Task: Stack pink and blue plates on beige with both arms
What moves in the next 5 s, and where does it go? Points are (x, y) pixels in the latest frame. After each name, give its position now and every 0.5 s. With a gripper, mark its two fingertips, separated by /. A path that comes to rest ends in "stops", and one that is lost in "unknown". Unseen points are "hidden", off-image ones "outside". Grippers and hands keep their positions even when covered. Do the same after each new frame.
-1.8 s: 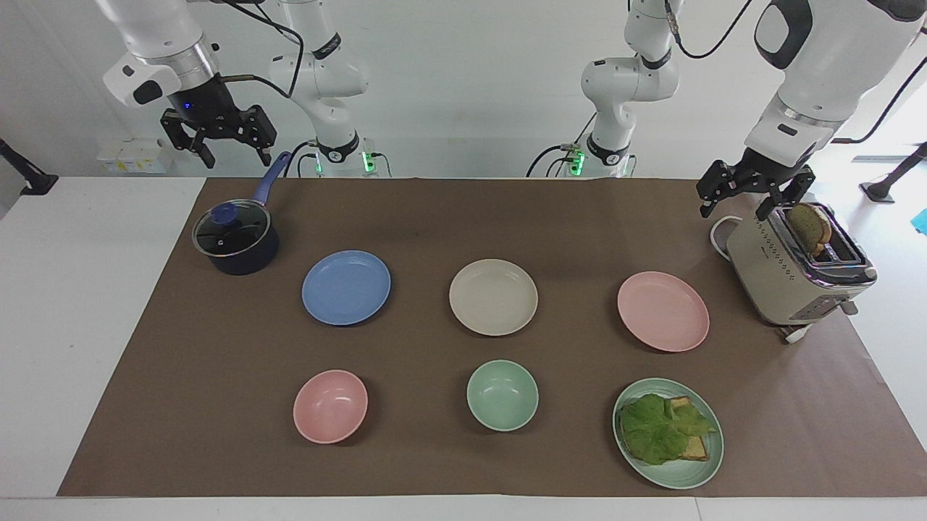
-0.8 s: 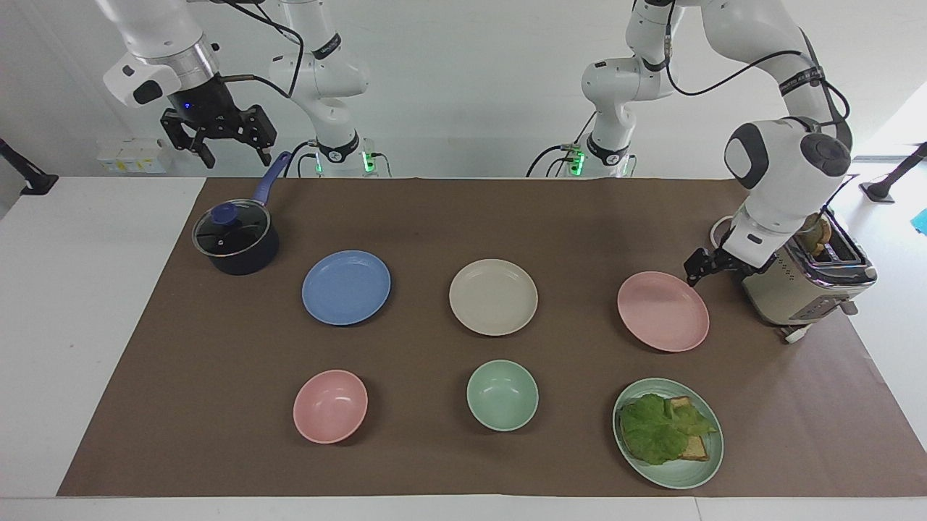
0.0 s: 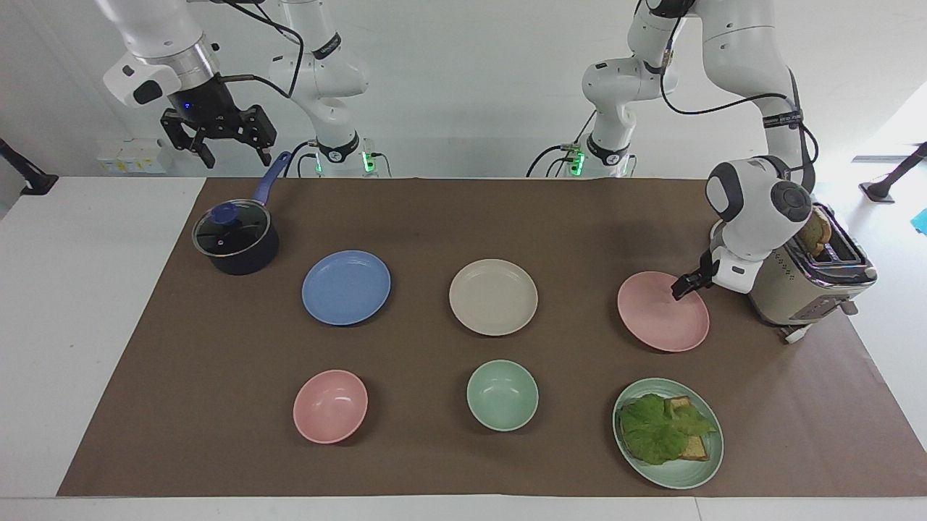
pink plate: (663, 311) (659, 313) (634, 300) (577, 284) (532, 279) (488, 288) (497, 297) stops
robot's left gripper: (679, 298)/(709, 286) (685, 295)/(690, 293) (675, 287)/(677, 286) (618, 280)/(620, 280) (541, 272)/(543, 272) (530, 283)/(531, 283) (539, 290)/(545, 290) (541, 290)/(573, 288) (633, 261)/(674, 261) (692, 199)/(741, 200) (695, 188)/(744, 189)
robot's right gripper: (214, 164)/(266, 162) (214, 164)/(266, 162) (214, 164)/(266, 162) (214, 164)/(266, 162) (214, 164)/(266, 162) (214, 164)/(266, 162) (214, 164)/(266, 162) (214, 164)/(266, 162) (201, 163)/(253, 163) (201, 165)/(254, 164) (229, 221)/(277, 218)

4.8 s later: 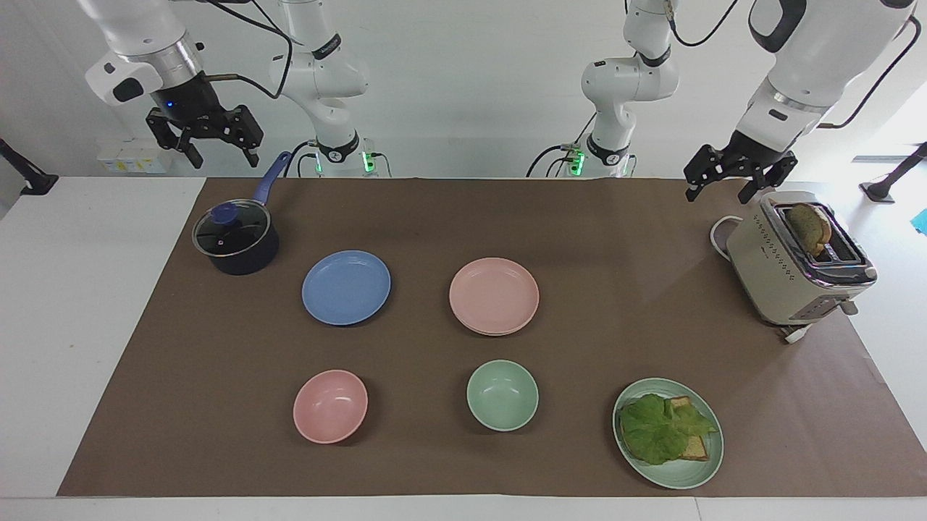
blue plate: (346, 287) (346, 287) (346, 287) (346, 287) (346, 287) (344, 281) (366, 268) (441, 263) (502, 279) (505, 287) (490, 295)
robot's right gripper: (211, 188)/(263, 185) (239, 243)/(286, 241) (275, 283)/(316, 279) (284, 284)/(322, 280) (294, 283)/(317, 281) (301, 281)/(303, 280) (304, 266)/(307, 266) (403, 265)/(406, 264) (460, 278)/(462, 278) (458, 284)/(460, 284) (445, 291)/(447, 291)

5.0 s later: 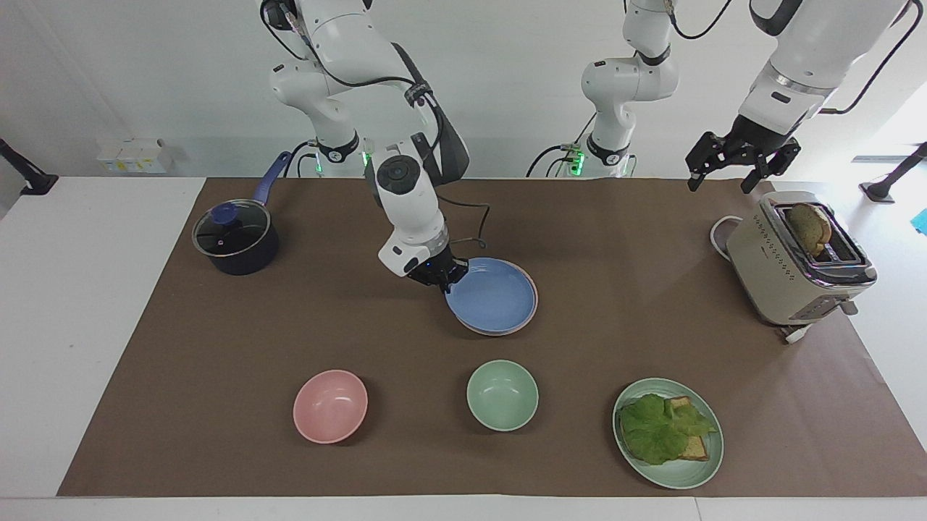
robot's right gripper: (445, 291)/(447, 291) (442, 290)/(454, 289) (392, 289)/(435, 286) (331, 241)/(377, 242) (275, 228)/(320, 229) (213, 225)/(261, 227) (184, 188)/(239, 191) (193, 165)/(249, 167) (206, 168)/(261, 168) stops

